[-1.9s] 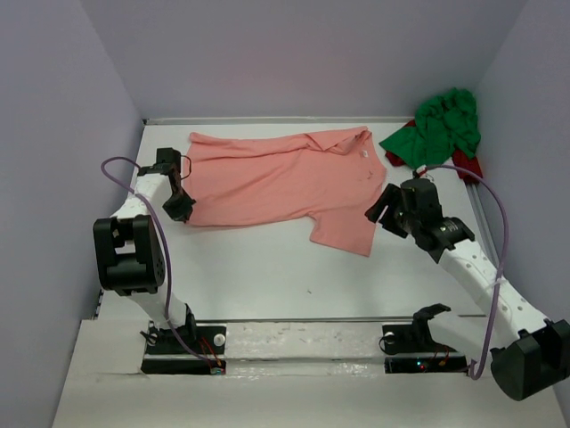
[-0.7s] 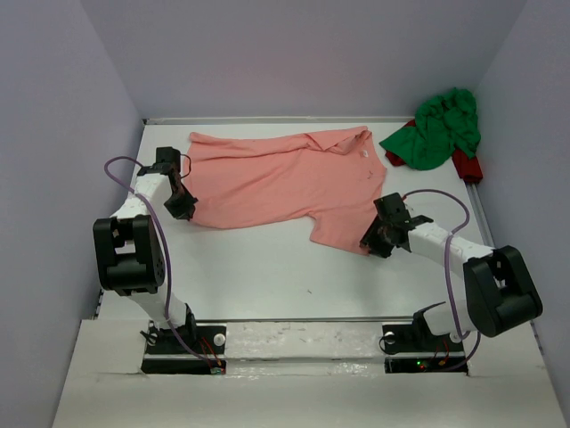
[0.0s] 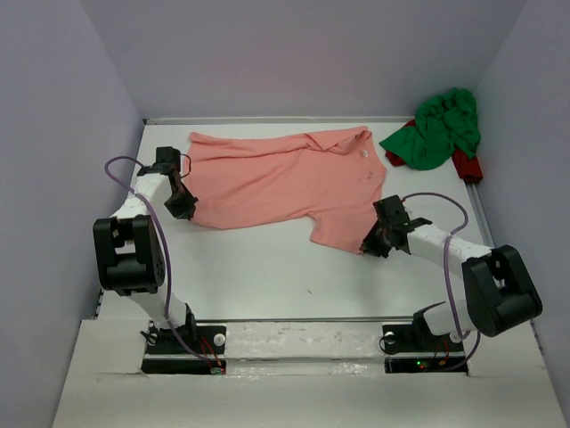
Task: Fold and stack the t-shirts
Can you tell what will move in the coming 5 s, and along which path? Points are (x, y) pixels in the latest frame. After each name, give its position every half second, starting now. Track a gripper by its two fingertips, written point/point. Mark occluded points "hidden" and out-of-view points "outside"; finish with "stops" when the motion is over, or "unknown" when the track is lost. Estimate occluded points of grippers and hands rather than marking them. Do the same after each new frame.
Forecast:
pink t-shirt: (289, 184) (289, 180) (309, 185) (330, 189) (345, 189) (344, 171) (344, 153) (344, 160) (322, 213) (308, 208) (310, 201)
robot's left gripper: (190, 217)/(190, 217) (184, 213)/(184, 213) (164, 185)/(164, 185) (125, 133)/(125, 133) (117, 123)/(117, 123) (136, 97)/(136, 97) (131, 97)/(131, 97) (83, 141)/(83, 141) (143, 121)/(143, 121) (195, 174)/(195, 174) (193, 159)/(193, 159)
robot's right gripper: (361, 248)/(362, 249) (372, 220)/(372, 220) (403, 141)/(403, 141) (531, 54)/(531, 54) outside (455, 7)/(455, 7) (468, 15)/(468, 15) outside (467, 26)/(467, 26) (371, 108)/(371, 108) (371, 119)/(371, 119)

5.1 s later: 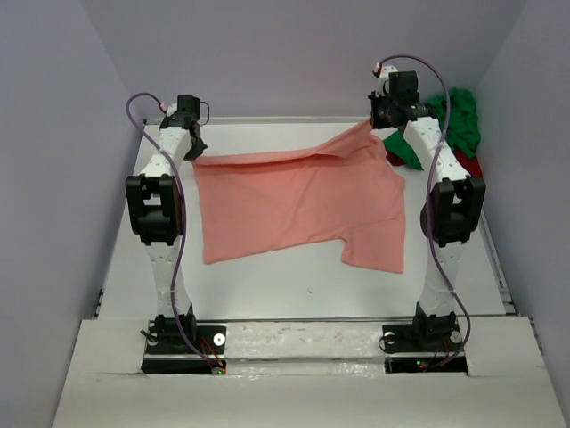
robot's left gripper: (192, 158)/(192, 158) (201, 180)/(201, 180) (207, 184)/(207, 184) (199, 188)/(199, 188) (192, 189)/(205, 185) (186, 182)/(207, 175) (204, 176)/(211, 174) stops
robot's right gripper: (370, 120)/(370, 120) (378, 130)/(378, 130) (381, 143)/(381, 143) (386, 158)/(386, 158) (372, 176)/(392, 176) (376, 151)/(383, 151) (370, 152)/(383, 151) (383, 165)/(394, 165) (380, 152)/(389, 152) (379, 157)/(383, 157) (390, 157)/(390, 157)

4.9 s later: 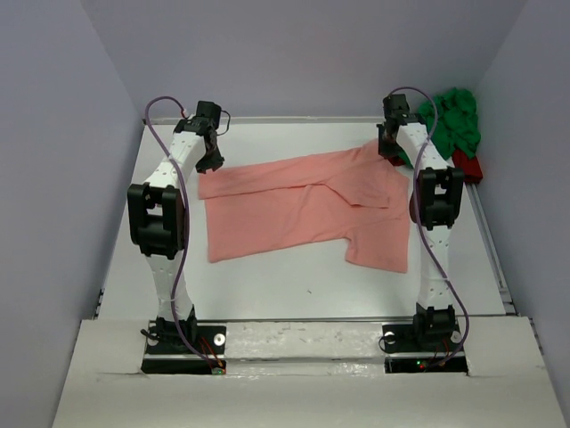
robot's left gripper: (206, 172)/(213, 170) (212, 184)/(217, 182) (230, 204)/(230, 204) (231, 206)/(231, 206) (230, 206)/(230, 206) (230, 206)/(230, 206) (231, 206)/(231, 206) (233, 189)/(233, 189) (237, 172)/(237, 172) (223, 169)/(223, 169) (225, 174)/(225, 174)
robot's right gripper: (388, 156)/(388, 156) (391, 156)/(391, 156) (391, 156)/(391, 156) (392, 156)/(392, 156) (396, 152)/(396, 152) (404, 145)/(404, 145) (388, 153)/(410, 153) (393, 131)/(401, 131) (388, 153)/(388, 153) (392, 132)/(392, 132) (394, 128)/(394, 128)

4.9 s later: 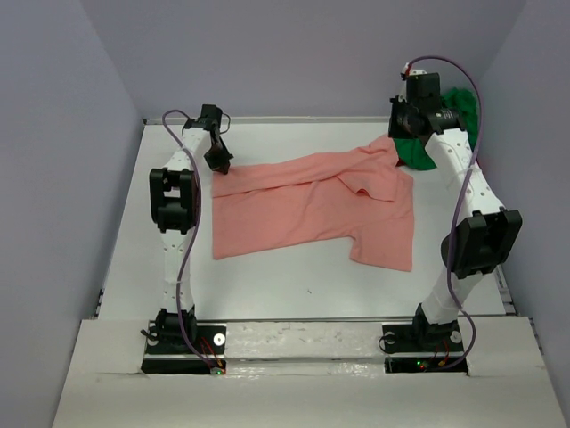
pink t-shirt: (321, 203) (311, 202) stops
robot's left gripper: (226, 173)/(226, 173) (211, 173)/(211, 173) (184, 171)/(184, 171) (193, 158)/(193, 158) (224, 167)/(224, 167) (230, 179)/(230, 179) (236, 180)/(236, 180) (239, 182)/(239, 182) stops
robot's right gripper: (393, 130)/(393, 130) (393, 127)/(393, 127) (382, 141)/(382, 141) (366, 150)/(380, 148) (368, 138)/(379, 137) (368, 138)/(384, 136) (363, 147)/(373, 146) (367, 144)/(381, 142) (373, 134)/(374, 134) (375, 133)/(383, 132) (371, 137)/(394, 135)

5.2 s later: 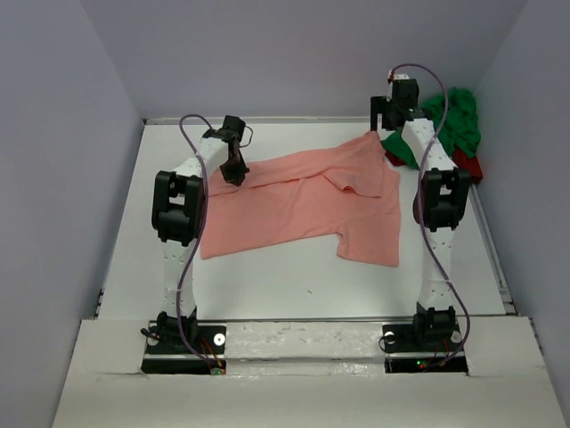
pink t-shirt: (307, 200) (307, 200) (307, 200) (307, 200) (303, 199) (298, 199) (296, 205) stops
robot's left gripper: (239, 184)/(239, 184) (235, 187)/(235, 187) (249, 194)/(249, 194) (247, 194)/(247, 194) (239, 190)/(239, 190) (238, 190)/(238, 190) (238, 190)/(238, 190) (235, 188)/(235, 188) (224, 165)/(226, 164) (222, 185)/(224, 184) (222, 184)/(224, 183)
robot's right gripper: (377, 123)/(402, 122) (384, 150)/(384, 150) (371, 178)/(371, 178) (361, 207)/(361, 207) (361, 212)/(361, 212) (354, 224)/(354, 224) (347, 235)/(347, 235) (357, 237)/(357, 237) (356, 234)/(370, 237) (355, 289)/(368, 292) (363, 288)/(377, 291)

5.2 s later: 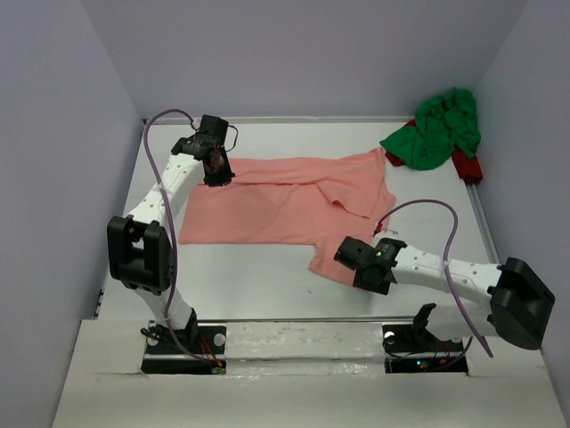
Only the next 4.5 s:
robot's left gripper: (224, 184)/(226, 183) (224, 183)/(226, 182) (222, 182)/(223, 182) (209, 229)/(211, 229) (179, 242)/(191, 235) (173, 245)/(182, 238) (181, 244)/(190, 238) (183, 244)/(191, 238) (188, 240)/(188, 240) (187, 237)/(187, 237)
robot's right gripper: (363, 285)/(375, 288) (360, 287)/(370, 289) (361, 286)/(361, 286) (357, 285)/(357, 285) (359, 283)/(359, 283) (359, 283)/(359, 283) (360, 284)/(360, 284) (360, 284)/(360, 284) (360, 285)/(360, 285) (365, 271)/(365, 271)

